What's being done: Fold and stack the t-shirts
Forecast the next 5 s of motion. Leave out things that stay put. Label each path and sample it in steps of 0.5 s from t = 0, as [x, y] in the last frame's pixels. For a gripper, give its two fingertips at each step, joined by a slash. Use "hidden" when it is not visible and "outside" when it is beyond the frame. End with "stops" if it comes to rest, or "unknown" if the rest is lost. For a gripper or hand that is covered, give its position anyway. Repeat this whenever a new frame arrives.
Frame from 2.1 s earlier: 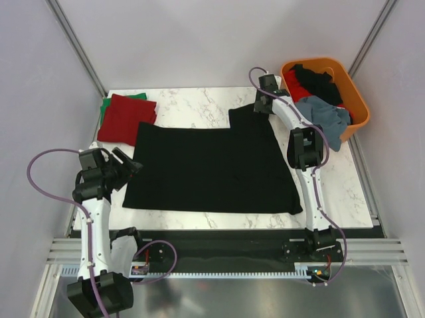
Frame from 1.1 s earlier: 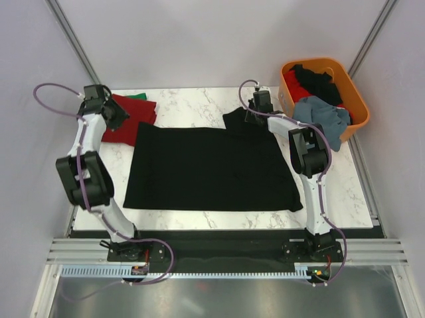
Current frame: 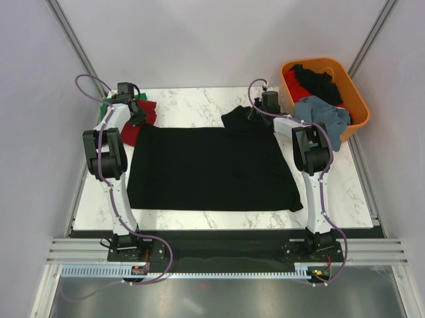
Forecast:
black t-shirt: [214, 166] [214, 166] [213, 167] [213, 171] [214, 177] [213, 180] [212, 181] [212, 178] [212, 168] [217, 162] [228, 165]
robot's left gripper: [144, 123]/[144, 123] [143, 120]/[143, 120] [139, 125]/[139, 125] [136, 137]/[136, 137] [129, 151]/[129, 151] [126, 158]/[126, 157] [114, 166]/[130, 152] [151, 175]/[167, 168] [163, 181]/[176, 175] [213, 204]/[224, 199] [219, 207]/[233, 202]
robot's right gripper: [249, 115]/[249, 115] [247, 116]/[247, 116] [248, 115]/[248, 115] [259, 133]/[259, 133] [271, 151]/[271, 151] [278, 166]/[278, 166] [276, 170]/[291, 178] [253, 179]/[270, 187] [236, 131]/[252, 138] [218, 107]/[232, 112] [217, 107]/[232, 111]

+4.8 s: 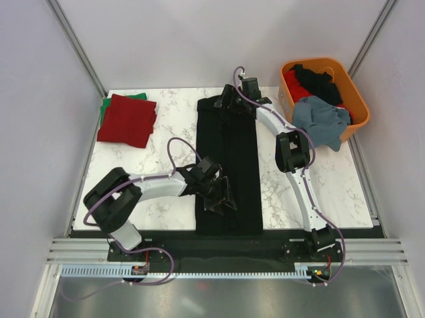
black t-shirt: [228, 165] [228, 165] [228, 165] [228, 165] [228, 165] [228, 165] [228, 165] [228, 164] [228, 159] [229, 142] [229, 140]
robot's left gripper: [223, 212]/[236, 208] [198, 197]/[213, 194] [178, 224]/[191, 221] [186, 232]/[198, 228] [193, 230]/[202, 227] [191, 229]/[202, 225] [190, 231]/[199, 228] [196, 229]/[196, 229] [206, 215]/[206, 215] [202, 178]/[202, 178] [198, 156]/[198, 156]
robot's right gripper: [217, 106]/[231, 111] [225, 102]/[242, 106] [257, 201]/[278, 205] [256, 228]/[270, 230] [256, 230]/[265, 231] [256, 231]/[265, 232] [256, 231]/[263, 232] [258, 231]/[258, 231] [257, 207]/[257, 207] [264, 166]/[264, 166] [261, 149]/[261, 149]

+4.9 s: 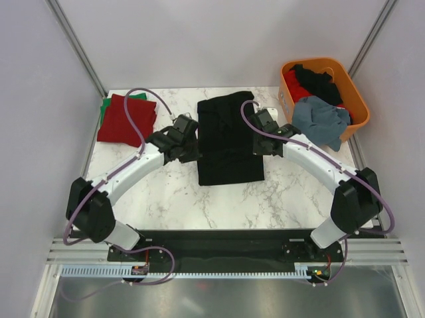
black t-shirt: [229, 140] [228, 138] [228, 138] [228, 138] [228, 138] [228, 138] [228, 138] [228, 138] [229, 139] [227, 162] [227, 178]
robot's left gripper: [198, 158]/[198, 158] [199, 148]/[201, 147] [185, 134]/[200, 129] [186, 183]/[199, 178] [193, 177]/[204, 172] [200, 179]/[205, 176] [202, 178]/[202, 178] [203, 178]/[203, 178] [203, 178]/[203, 178] [198, 201]/[198, 201] [198, 202]/[198, 202]
robot's right gripper: [261, 150]/[261, 150] [254, 142]/[260, 142] [254, 132]/[274, 136] [255, 178]/[272, 182] [253, 171]/[266, 175] [257, 171]/[263, 173] [257, 171]/[261, 173] [257, 173]/[262, 175] [261, 177]/[261, 177] [267, 195]/[267, 195] [277, 190]/[277, 190]

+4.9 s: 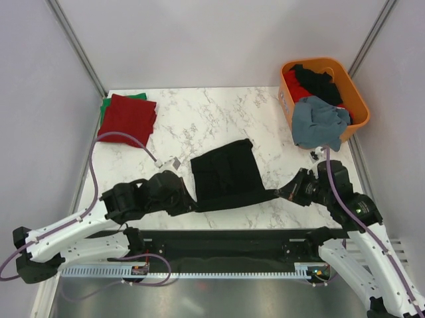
black t-shirt: [227, 178] [229, 178] [227, 174] [226, 169] [226, 167] [226, 167] [228, 170] [230, 172] [230, 172] [228, 171] [204, 157]
robot's left gripper: [198, 206]/[198, 206] [192, 179]/[192, 179] [189, 157]/[189, 157] [184, 148]/[195, 144] [179, 147]/[196, 142] [205, 187]/[219, 184] [193, 189]/[209, 186] [180, 165]/[196, 159] [196, 165]/[206, 160] [204, 164]/[205, 164] [184, 141]/[184, 141]
robot's right gripper: [276, 192]/[276, 192] [273, 169]/[273, 169] [264, 149]/[264, 149] [252, 139]/[261, 142] [248, 138]/[262, 141] [245, 183]/[250, 185] [253, 188]/[262, 191] [252, 182]/[270, 183] [253, 210]/[270, 212] [246, 212]/[263, 213] [237, 214]/[252, 214]

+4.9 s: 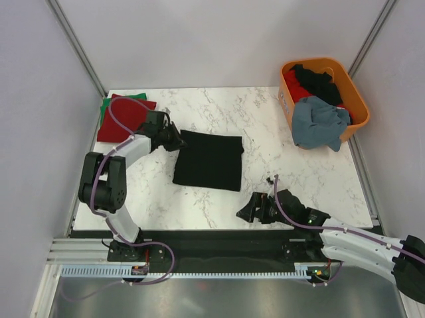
black t-shirt: [209, 160] [173, 134] [148, 115] [139, 109] [136, 109] [133, 111] [129, 114] [126, 115] stops
robot's left gripper: [187, 146]/[188, 145] [156, 112]/[157, 112] [138, 91]/[139, 91] [131, 87]/[131, 87] [123, 87]/[123, 87] [118, 88]/[118, 88] [106, 96]/[106, 96] [101, 107]/[103, 106] [89, 116]/[104, 106] [86, 134]/[102, 119] [117, 147]/[135, 139]

